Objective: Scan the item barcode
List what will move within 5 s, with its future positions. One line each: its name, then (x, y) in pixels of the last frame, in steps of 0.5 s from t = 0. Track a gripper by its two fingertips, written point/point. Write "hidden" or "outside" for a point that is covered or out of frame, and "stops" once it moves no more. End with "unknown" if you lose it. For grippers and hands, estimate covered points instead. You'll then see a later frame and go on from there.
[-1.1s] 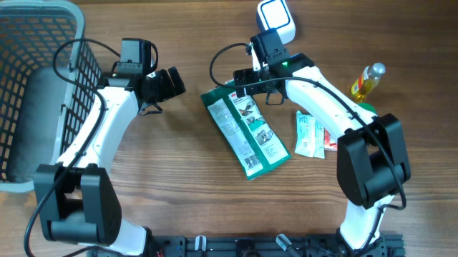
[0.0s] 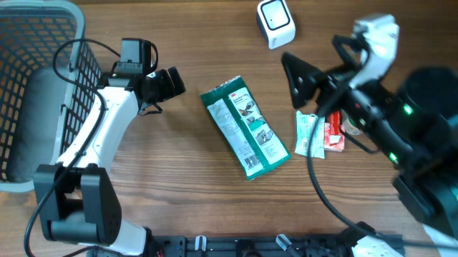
robot's right gripper: (286, 57)/(332, 41) (330, 155)/(378, 142) (376, 197)/(427, 184) (351, 156)/(392, 144) (337, 141)/(372, 123) (299, 149)/(339, 126) (290, 151)/(324, 132) (296, 146)/(331, 132) stops

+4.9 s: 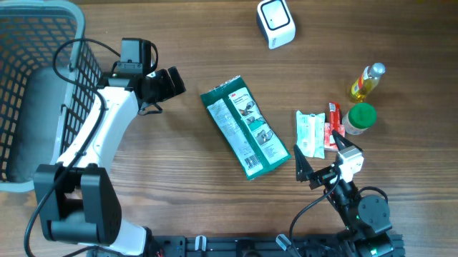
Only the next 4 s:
robot's left gripper: (150, 98)/(180, 84) (117, 74)/(156, 62) (86, 155)/(129, 151) (78, 139)/(122, 148) (106, 123)/(145, 136) (128, 128)/(161, 130) (132, 134)/(171, 139) stops

